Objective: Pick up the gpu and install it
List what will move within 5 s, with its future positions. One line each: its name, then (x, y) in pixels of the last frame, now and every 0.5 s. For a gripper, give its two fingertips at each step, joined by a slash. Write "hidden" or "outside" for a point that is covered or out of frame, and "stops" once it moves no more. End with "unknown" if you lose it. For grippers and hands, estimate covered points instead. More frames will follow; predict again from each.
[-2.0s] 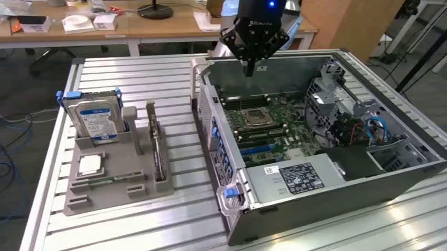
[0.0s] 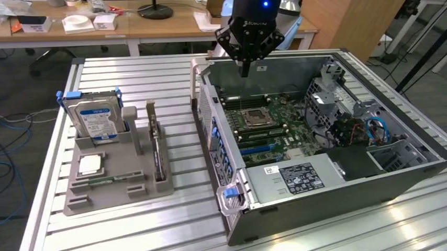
gripper: (242, 76)/(242, 76) (239, 76)/(239, 76) (237, 76)/(236, 76) (234, 77)/(233, 77) (231, 77)/(230, 77) (228, 77)/(228, 77) (225, 77)/(225, 77) (222, 78)/(222, 78) (219, 78)/(219, 78) (216, 78)/(216, 78) (214, 78)/(213, 78)

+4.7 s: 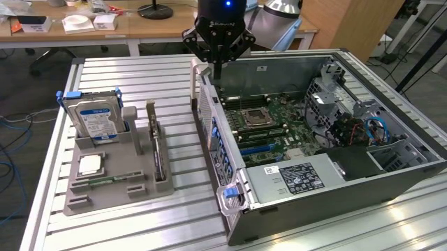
gripper: (215, 78)/(215, 78) (213, 78)/(212, 78) (210, 78)/(210, 78) (208, 79)/(207, 79) (205, 79)/(205, 79) (203, 79)/(203, 79) (201, 79)/(200, 79) (198, 79)/(198, 79) (196, 80)/(196, 80) (194, 80)/(193, 80) (192, 80)/(191, 80)

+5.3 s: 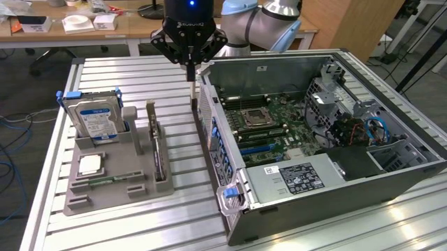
gripper: (190, 80)/(190, 80) (188, 80)/(188, 80) (186, 80)/(185, 80) (183, 81)/(183, 81) (181, 81)/(180, 81) (178, 81)/(177, 81) (175, 81)/(174, 81) (172, 82)/(171, 82) (170, 82)/(169, 82) (166, 82)/(166, 82) (163, 82)/(163, 82)

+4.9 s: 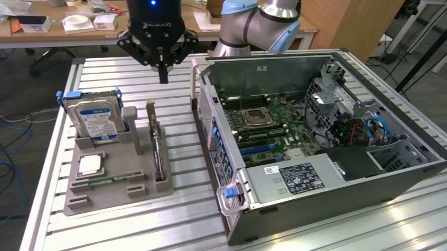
gripper: (164, 82)/(163, 82) (160, 83)/(160, 83) (157, 83)/(157, 83) (154, 83)/(154, 83) (151, 83)/(151, 83) (148, 84)/(148, 84) (145, 84)/(145, 84) (143, 84)/(142, 84) (140, 84)/(139, 84) (137, 85)/(137, 85) (135, 85)/(134, 85)

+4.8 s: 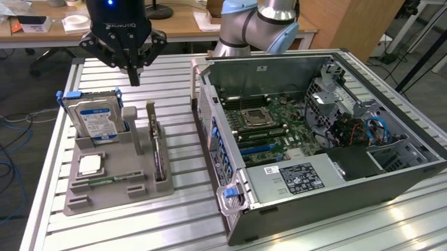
gripper: (136, 85)/(135, 85) (134, 85)/(134, 85) (134, 85)/(134, 85) (134, 85)/(134, 85) (134, 85)/(134, 85) (134, 85)/(134, 85) (137, 85)/(132, 85) (142, 84)/(126, 85) (146, 83)/(121, 85) stops

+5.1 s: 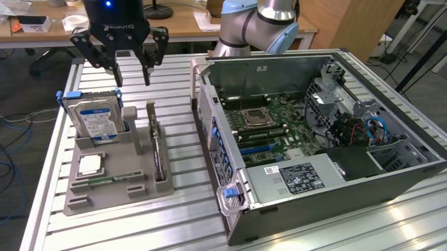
gripper: (147, 84)/(122, 85) (147, 85)/(122, 86) (148, 86)/(123, 87) (149, 87)/(125, 88) (150, 87)/(126, 89) (151, 88)/(126, 89) (151, 89)/(127, 90) (152, 90)/(128, 91) stops

